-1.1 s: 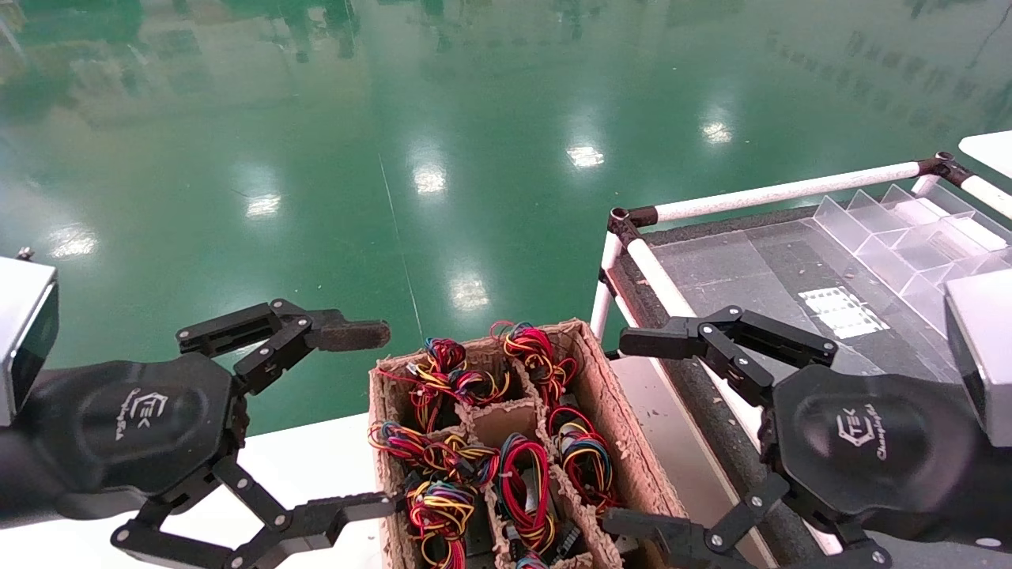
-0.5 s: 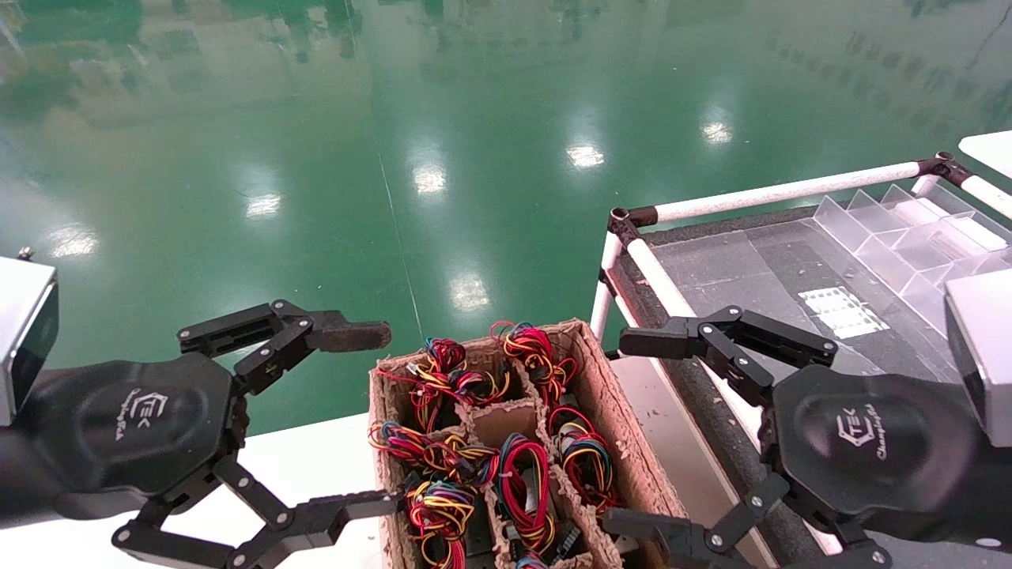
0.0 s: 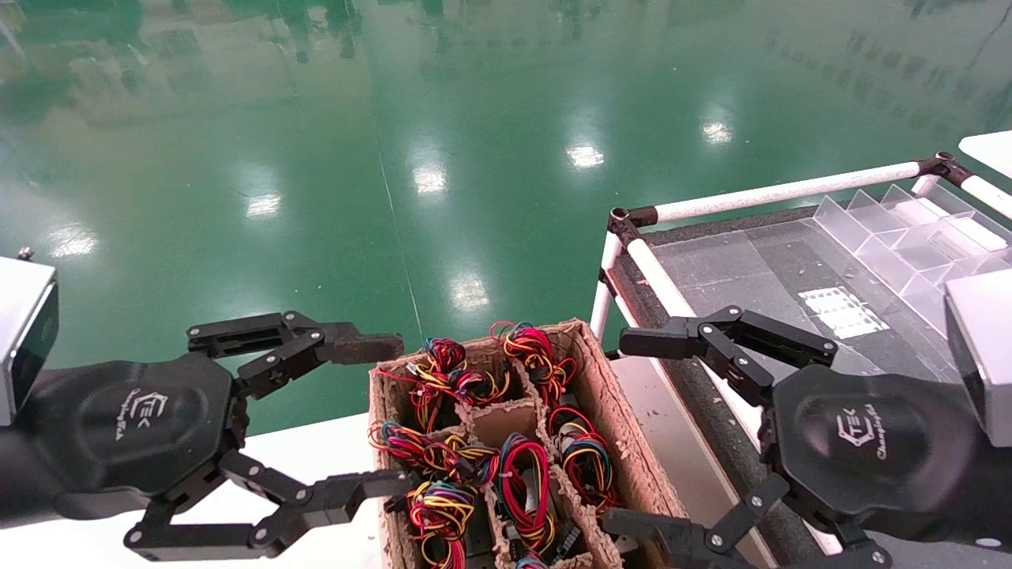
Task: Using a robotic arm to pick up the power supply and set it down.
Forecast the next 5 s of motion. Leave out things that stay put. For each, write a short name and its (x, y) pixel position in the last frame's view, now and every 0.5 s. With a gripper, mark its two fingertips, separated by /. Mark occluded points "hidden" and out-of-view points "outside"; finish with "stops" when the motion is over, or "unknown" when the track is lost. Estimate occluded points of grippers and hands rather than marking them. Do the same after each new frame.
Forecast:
robot's left gripper: (396, 490)/(398, 344) (414, 450)/(414, 371) (420, 419)/(420, 398) (420, 413)/(420, 404) (418, 430)/(418, 387) (406, 470)/(407, 357) (388, 501)/(392, 337) (384, 508)/(389, 333) stops
robot's right gripper: (610, 518)/(619, 374) (610, 518)/(619, 374) (610, 518)/(619, 374) (610, 518)/(619, 374) (609, 489)/(624, 366) (615, 456)/(629, 370) (613, 464)/(615, 382) (598, 477)/(593, 400) (590, 468)/(583, 407) (587, 454)/(583, 422) (584, 442)/(582, 432)

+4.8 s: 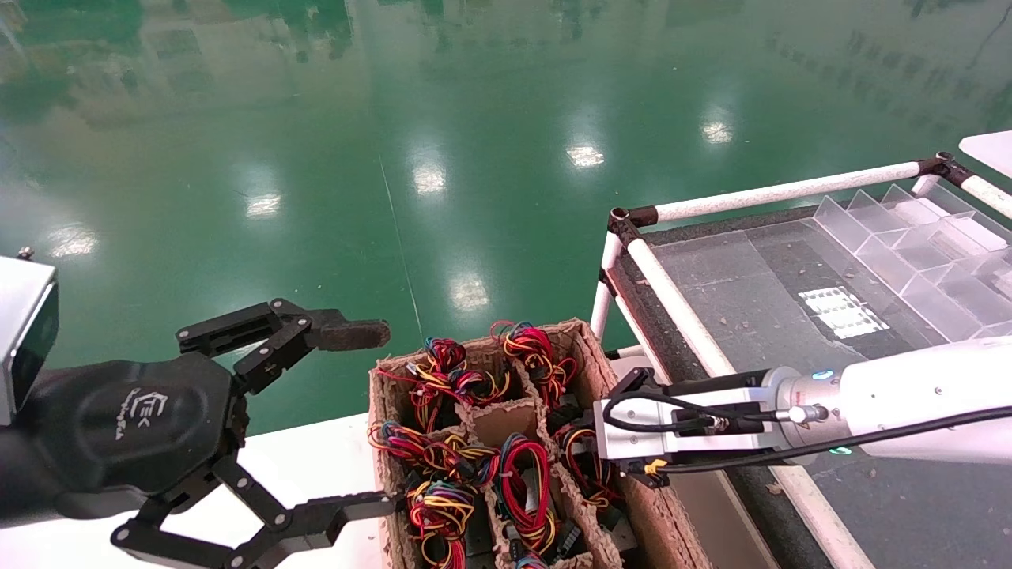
grey power supply with colored cables: (588, 487) (588, 482) (588, 430) (602, 362) (669, 239) (737, 193) (741, 213) (705, 216) (680, 207) stops
robot's right gripper: (585, 447)/(583, 430) (583, 425)/(582, 419) (587, 356)/(587, 350) (619, 243)/(621, 236) (707, 107)/(712, 100) (784, 82)/(788, 76) (763, 124)/(767, 119) (708, 127)/(711, 122) (678, 118)/(681, 114) (672, 131)/(675, 126) (673, 138)/(679, 130)

